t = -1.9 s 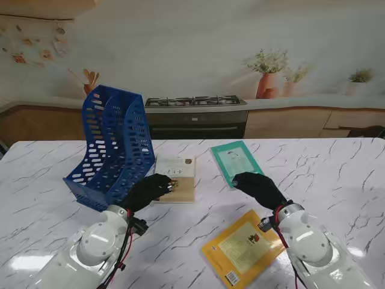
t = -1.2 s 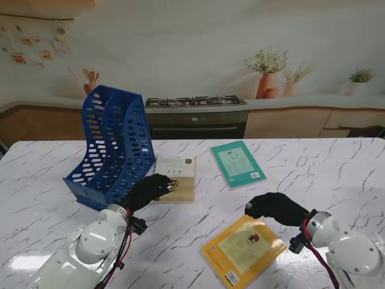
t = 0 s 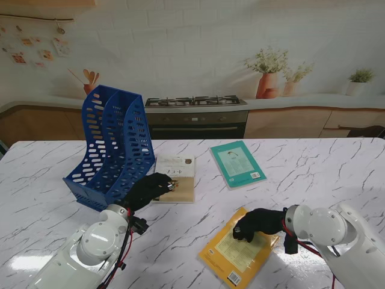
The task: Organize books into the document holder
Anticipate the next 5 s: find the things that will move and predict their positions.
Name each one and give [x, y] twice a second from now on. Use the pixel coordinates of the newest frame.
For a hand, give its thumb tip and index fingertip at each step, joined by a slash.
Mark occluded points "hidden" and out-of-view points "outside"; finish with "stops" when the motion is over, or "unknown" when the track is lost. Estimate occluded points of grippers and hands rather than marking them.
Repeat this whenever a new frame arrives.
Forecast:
yellow book: [239, 248] [230, 241] [223, 235] [217, 229] [215, 226] [213, 225] [216, 226] [220, 225] stops
left hand: [172, 187]/[171, 179] [173, 188]/[172, 181] [178, 191]/[176, 186] [185, 194]/[182, 192] [192, 204]/[188, 204] [193, 209]/[189, 217] [197, 214]/[191, 225] [199, 216]/[193, 228] [191, 207]/[185, 217] [194, 204]/[187, 216] [199, 205]/[192, 217]
right hand: [236, 231]/[235, 237] [222, 222]/[221, 228] [225, 220]/[225, 227] [237, 223]/[237, 229] [240, 220]/[241, 226] [241, 214]/[241, 220] [243, 209]/[243, 214] [245, 206]/[245, 209] [246, 205]/[253, 199] [237, 204]/[249, 208] [231, 202]/[242, 209]

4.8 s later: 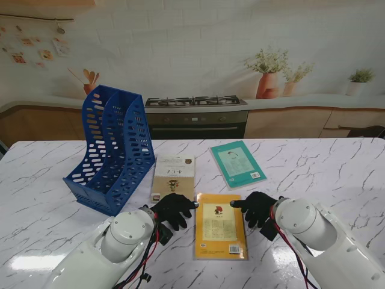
yellow book: [220, 225] [221, 225] [218, 226] [216, 225] [213, 223] [217, 224] [223, 220] [229, 209] [229, 202] [226, 195] [225, 191]
left hand: [197, 204]/[190, 216] [200, 205]/[194, 219] [200, 205]/[194, 219] [200, 205]/[195, 219] [202, 206]/[196, 219] [202, 206]/[196, 221] [199, 202]/[195, 212] [189, 185]/[186, 177] [187, 172]/[186, 158] [202, 165]/[203, 150] [207, 166]/[208, 152]
right hand: [232, 204]/[243, 210] [230, 200]/[242, 207] [230, 197]/[241, 208] [230, 198]/[238, 208] [228, 201]/[234, 212] [228, 206]/[234, 209] [229, 200]/[236, 196] [229, 185]/[235, 176] [224, 178]/[228, 163] [220, 173]/[224, 156] [220, 168]/[224, 151]

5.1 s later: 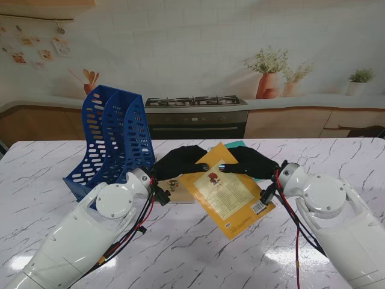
yellow book: [225, 190] [226, 185] [225, 183] [220, 184] [204, 180] [176, 168] [145, 159] [117, 157] [96, 150] [91, 144] [96, 140]
left hand: [208, 167]/[208, 152] [208, 172]/[205, 154] [207, 174]/[203, 154] [207, 176]/[202, 153] [196, 172]/[191, 149] [170, 160]/[165, 139] [142, 151]/[135, 128] [116, 148]/[109, 124] [95, 141]/[86, 117] [91, 132]/[82, 110] [97, 128]/[89, 108]
right hand: [220, 167]/[224, 151] [220, 163]/[223, 146] [218, 161]/[220, 144] [220, 155]/[221, 142] [234, 149]/[230, 142] [235, 157]/[232, 151] [232, 161]/[228, 156] [229, 164]/[225, 159] stops

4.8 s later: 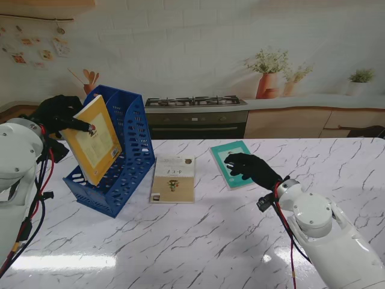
yellow book: [93, 140] [101, 140] [107, 146] [111, 157] [113, 165] [112, 168] [111, 169] [110, 170] [110, 170] hidden [110, 170]
left hand: [93, 128]/[85, 107] [102, 128]/[94, 109] [110, 135]/[103, 115] [114, 146]/[109, 128] [116, 152]/[112, 135] [115, 148]/[113, 135] [114, 140]/[113, 129] [119, 125]/[117, 111] [150, 123]/[146, 105] [181, 140]/[179, 122] [183, 163]/[183, 151]
right hand: [228, 166]/[224, 161] [229, 166]/[226, 161] [231, 165]/[228, 160] [232, 165]/[228, 160] [232, 166]/[229, 161] [233, 166]/[229, 161] [233, 165]/[230, 161] [235, 165]/[232, 160] [237, 166]/[234, 161] [239, 171]/[236, 166] [240, 175]/[237, 170]

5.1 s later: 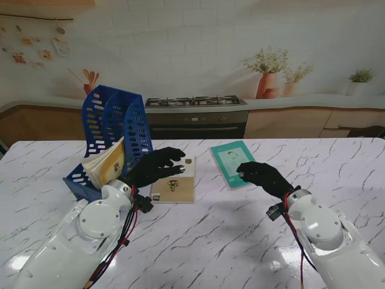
teal book: [238, 164] [238, 164] [238, 164] [238, 170] [239, 175] [239, 175] [235, 201] [232, 229] [230, 240] [228, 241] [225, 243]
left hand: [183, 169]/[185, 155] [185, 185]/[186, 172] [185, 192]/[186, 180] [184, 192]/[185, 181] [182, 191]/[183, 181] [182, 193]/[183, 182] [181, 192]/[183, 182] [181, 193]/[182, 183] [188, 199]/[187, 192] [198, 204]/[195, 200] [204, 206]/[200, 204]
right hand: [240, 175]/[237, 170] [232, 169]/[232, 164] [228, 173]/[229, 168] [230, 188]/[232, 184] [234, 190]/[237, 185] [232, 179]/[235, 174] [231, 208]/[233, 211] [229, 229]/[230, 235] [233, 230]/[233, 234] [234, 229]/[234, 235] [231, 232]/[230, 238]

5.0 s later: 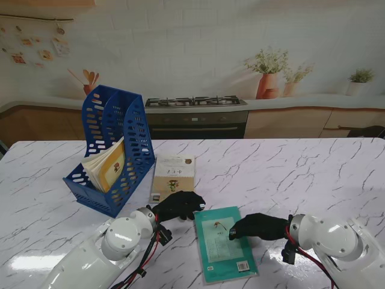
teal book: [225, 243] [224, 243] [224, 243] [223, 243] [221, 244] [216, 243] [209, 239] [206, 238] [209, 242] [205, 243] [209, 237]
left hand: [204, 206]/[200, 204] [203, 201]/[200, 199] [197, 204]/[192, 206] [195, 207]/[190, 212] [199, 207]/[193, 213] [199, 207]/[194, 213] [201, 209]/[195, 211] [201, 213]/[196, 204] [203, 217]/[203, 203] [204, 214]/[204, 200] [205, 208]/[206, 194]
right hand: [231, 232]/[230, 238] [235, 217]/[235, 222] [236, 214]/[242, 220] [235, 213]/[245, 220] [233, 211]/[242, 220] [231, 208]/[238, 217] [229, 206]/[233, 216] [228, 205]/[231, 217] [225, 206]/[231, 217] [223, 221]/[227, 213] [225, 216]/[226, 201]

